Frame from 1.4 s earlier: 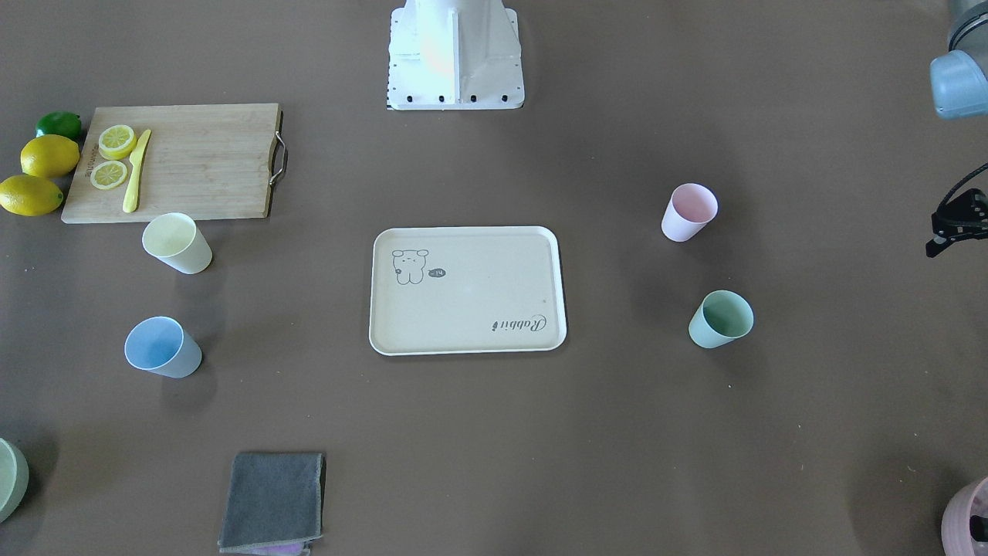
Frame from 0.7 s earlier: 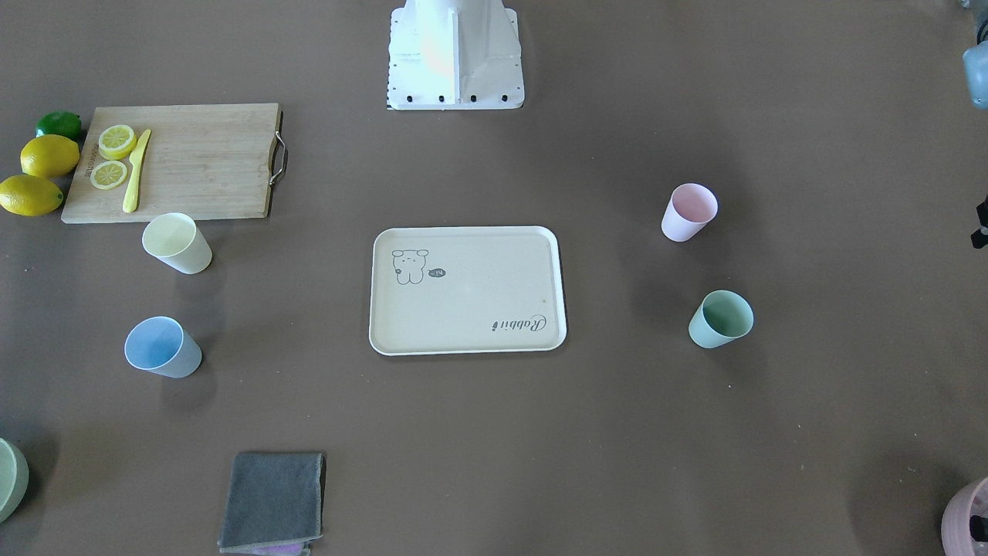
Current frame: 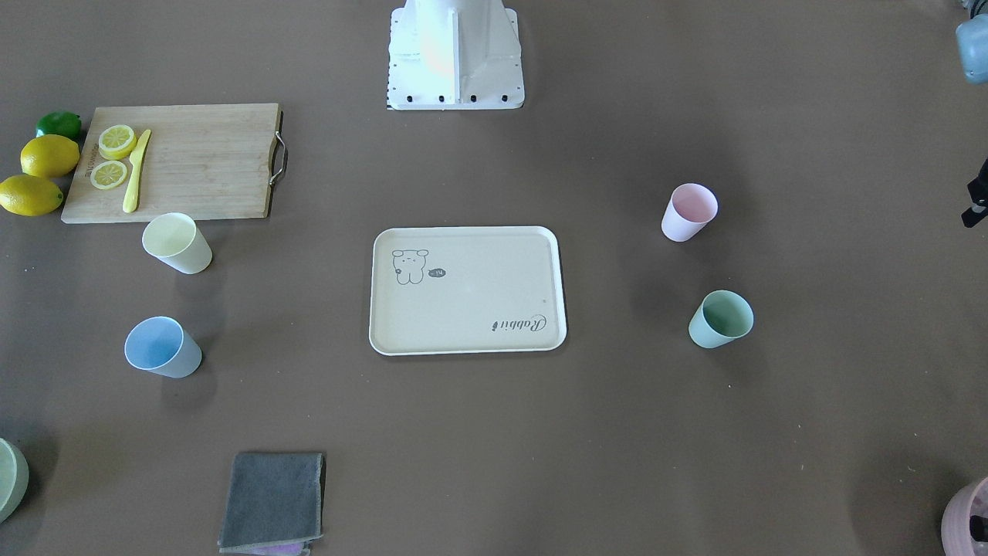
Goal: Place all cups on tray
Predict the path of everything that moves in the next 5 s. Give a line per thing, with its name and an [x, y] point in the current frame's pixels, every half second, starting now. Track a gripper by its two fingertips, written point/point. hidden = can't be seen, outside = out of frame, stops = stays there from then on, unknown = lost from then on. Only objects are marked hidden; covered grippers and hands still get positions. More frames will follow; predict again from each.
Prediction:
pink cup: [689, 212] [689, 212] [689, 212] [689, 212] [664, 211] [636, 210] [593, 216] [552, 223] [547, 224] [543, 226] [539, 227]
pale yellow cup: [176, 242] [176, 242] [176, 242] [176, 242] [176, 242] [176, 242] [176, 242] [189, 243] [251, 243] [312, 244] [368, 244]
robot's left gripper: outside/[968, 223] [975, 235]/[909, 225] [832, 230]/[777, 223] [753, 215]/[704, 209] [723, 212]/[695, 208] [673, 210]/[671, 210] [604, 219]/[603, 219] [573, 224]/[572, 224] [566, 227]/[565, 227] [565, 228]/[551, 227] [617, 240]/[563, 237]
robot's right gripper: outside outside [49, 241]/outside [102, 230]/[41, 244] [132, 232]/[72, 245] [153, 235]/[96, 246] [160, 239]/[116, 247] [157, 242]/[155, 243] [206, 247]/[204, 248] [289, 252]/[287, 252] [356, 242]/[354, 243]

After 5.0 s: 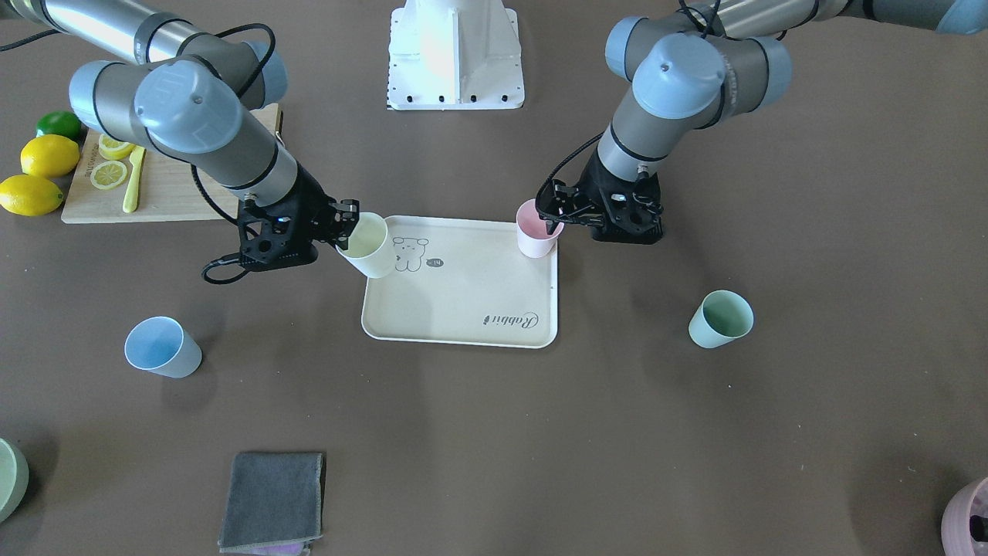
green cup: [721, 318] [721, 318] [721, 318] [720, 319] [715, 321] [699, 321] [636, 314] [573, 306] [557, 302] [545, 297] [534, 293]
pale yellow cup: [367, 244] [378, 243] [388, 243] [397, 242] stops
blue cup: [162, 347] [162, 347] [162, 347] [162, 347] [162, 347] [162, 347] [162, 347] [162, 347] [235, 328] [313, 306] [384, 287]
robot's left gripper: [611, 238]/[559, 235] [654, 261]/[597, 259] [732, 298]/[672, 293] [788, 325]/[731, 317] [777, 333]/[745, 328] [729, 325]/[726, 324] [652, 318]/[650, 318] [593, 306]/[591, 306] [566, 296]/[563, 296] [572, 295]/[547, 295] [659, 320]/[599, 318]
robot's right gripper: [352, 244]/[350, 244] [374, 234]/[372, 235] [349, 255]/[313, 259] [261, 288]/[199, 295] [195, 317]/[129, 324] [128, 350]/[59, 357] [143, 350]/[76, 356] [158, 334]/[98, 341] [177, 341]/[169, 342] [293, 319]/[291, 319] [375, 286]/[373, 286]

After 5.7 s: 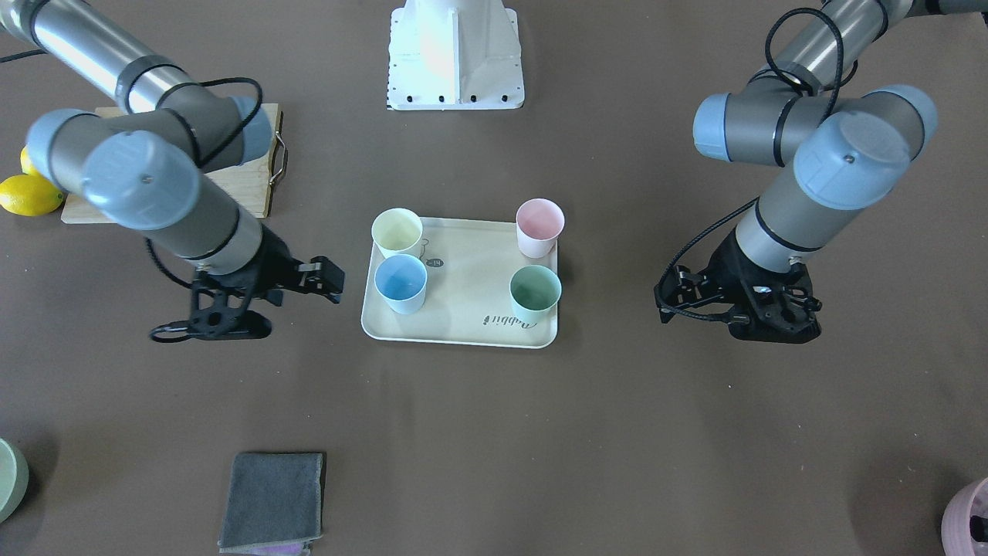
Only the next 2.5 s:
robot's left gripper: [720, 323]/[659, 319] [852, 302]/[784, 291] [977, 277]/[905, 260] outside/[927, 229] outside/[940, 215] outside/[958, 212]
robot's right gripper: [338, 298]/[290, 300] [119, 320]/[55, 327] outside outside stops

